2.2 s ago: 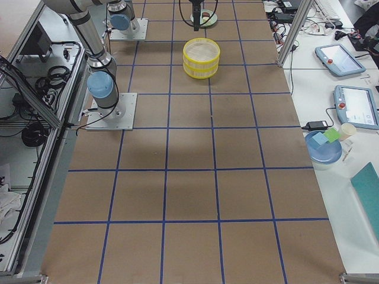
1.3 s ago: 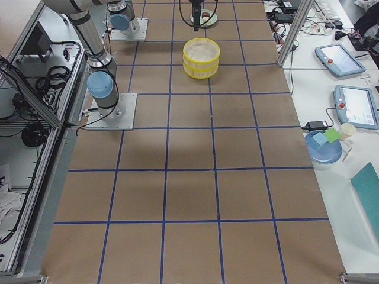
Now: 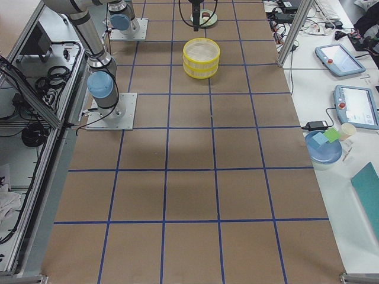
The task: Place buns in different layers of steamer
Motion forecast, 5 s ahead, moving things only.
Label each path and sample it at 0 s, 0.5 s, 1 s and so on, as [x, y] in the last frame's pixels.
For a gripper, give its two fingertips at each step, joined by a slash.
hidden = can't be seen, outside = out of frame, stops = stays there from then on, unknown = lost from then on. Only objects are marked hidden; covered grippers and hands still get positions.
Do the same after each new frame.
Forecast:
robot's left gripper: outside outside outside outside outside [205, 0]/[201, 6] [207, 9]/[204, 14] [209, 14]/[205, 19] [210, 17]/[206, 22] [211, 18]/[207, 23] [210, 21]/[208, 23]
robot's right gripper: [196, 21]/[196, 32] [196, 21]/[196, 32] [196, 23]/[196, 34] [198, 28]/[197, 39] [203, 45]/[203, 56] [203, 56]/[202, 65] [203, 60]/[202, 68] [203, 64]/[202, 68] [203, 65]/[203, 66] [205, 59]/[205, 60] [203, 58]/[203, 59]

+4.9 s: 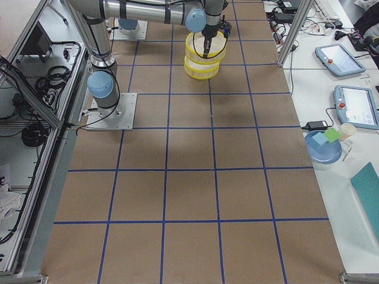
yellow upper steamer layer: [205, 47] [193, 50] [190, 52] [188, 54] [187, 53] [187, 53] [193, 51] [202, 49] [210, 47] [208, 49] [205, 52]
robot's left gripper: [210, 21]/[207, 23] [211, 16]/[210, 17] [215, 11]/[215, 12] [217, 21]/[217, 21] [213, 37]/[213, 38] [208, 48]/[207, 49] [208, 46]/[207, 50] [214, 34]/[212, 40] [217, 22]/[215, 28] [216, 9]/[213, 16] [212, 6]/[208, 12]
robot's right gripper: [205, 57]/[205, 58] [195, 61]/[195, 62] [193, 64]/[193, 65] [192, 65]/[192, 66] [191, 64]/[192, 65] [191, 64]/[192, 65] [192, 64]/[192, 65] [204, 66]/[204, 67] [214, 57]/[214, 58] [212, 59]/[212, 60] [207, 62]/[207, 63]

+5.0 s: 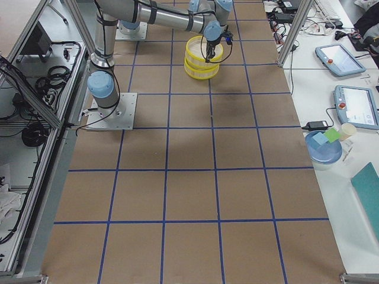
brown bun: hidden hidden hidden hidden hidden hidden hidden hidden hidden [203, 38] [206, 47]
robot's left gripper: [212, 7]/[208, 12] [208, 10]/[204, 15] [208, 14]/[204, 19] [207, 17]/[205, 19] [209, 12]/[209, 13] [214, 10]/[214, 11] [216, 16]/[216, 17] [212, 26]/[212, 27] [206, 37]/[205, 38] [205, 36]/[204, 40] [204, 33]/[202, 39]
robot's right gripper: [207, 62]/[207, 63] [206, 63]/[206, 64] [204, 65]/[205, 66] [203, 64]/[204, 67] [205, 56]/[207, 65] [207, 34]/[208, 44] [204, 21]/[205, 32] [196, 24]/[197, 35] [195, 26]/[196, 38] stops

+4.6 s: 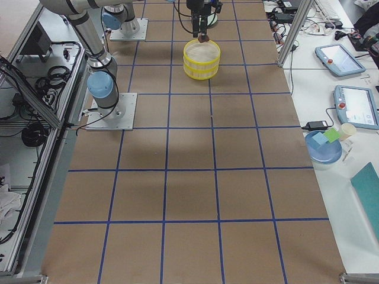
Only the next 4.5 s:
brown bun: [203, 38] [206, 50] [208, 58] stops
robot's left gripper: [205, 35]/[203, 40] [203, 31]/[202, 37] [207, 11]/[207, 17] outside outside outside outside stops

